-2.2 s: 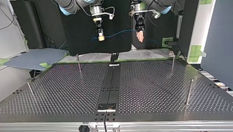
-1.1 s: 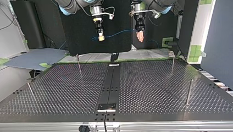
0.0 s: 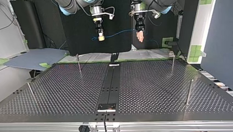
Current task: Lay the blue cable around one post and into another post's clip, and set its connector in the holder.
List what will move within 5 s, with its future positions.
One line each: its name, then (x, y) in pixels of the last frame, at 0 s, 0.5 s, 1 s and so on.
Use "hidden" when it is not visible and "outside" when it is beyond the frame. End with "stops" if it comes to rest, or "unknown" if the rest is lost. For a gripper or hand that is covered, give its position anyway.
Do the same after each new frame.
blue cable: (126, 31) (126, 31) (126, 31) (126, 31) (126, 31) (126, 31) (127, 31) (127, 34) (128, 40) (128, 46) (131, 50)
robot's left gripper: (140, 36) (140, 36) (140, 36) (140, 36) (140, 36) (141, 35) (141, 33) (140, 36) (146, 40) (151, 49) (161, 57)
robot's right gripper: (102, 38) (102, 38) (102, 38) (102, 38) (101, 38) (102, 38) (106, 41) (106, 40) (105, 46) (102, 52) (101, 58)

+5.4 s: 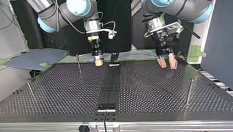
blue cable: (134, 54) (143, 59) (149, 58) (153, 61) (156, 65) (159, 68) (161, 74) (161, 79) (160, 83) (160, 86) (158, 87)
robot's left gripper: (167, 61) (180, 66) (197, 70) (195, 76) (201, 81) (218, 94) (220, 95) (230, 94) (219, 95) (207, 89) (200, 88)
robot's right gripper: (100, 62) (106, 65) (109, 66) (115, 70) (116, 72) (115, 73) (122, 76) (121, 87) (116, 87) (105, 83) (99, 78)

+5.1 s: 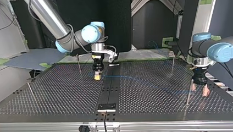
blue cable: (157, 87) (154, 81) (151, 76) (147, 72) (145, 69) (145, 70) (146, 73) (145, 77) (145, 76) (145, 73) (146, 74)
robot's right gripper: (98, 75) (98, 63) (93, 51) (85, 42) (81, 33) (74, 41) (64, 51) (58, 49) (53, 46) (57, 45) (62, 50)

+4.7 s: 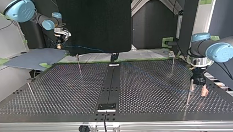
blue cable: (146, 74) (146, 74) (148, 70) (147, 74) stops
robot's left gripper: (198, 88) (198, 88) (198, 88) (196, 88) (196, 87) (192, 85) (194, 85) (197, 84) (195, 84) (194, 80) (194, 73)
robot's right gripper: (60, 46) (61, 51) (58, 48) (57, 52) stops

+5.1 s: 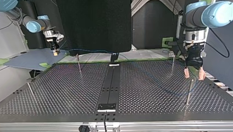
robot's left gripper: (193, 72) (209, 74) (207, 80) (200, 84) (207, 88) (197, 82) (195, 81) (195, 80) (194, 77) (194, 80) (205, 81)

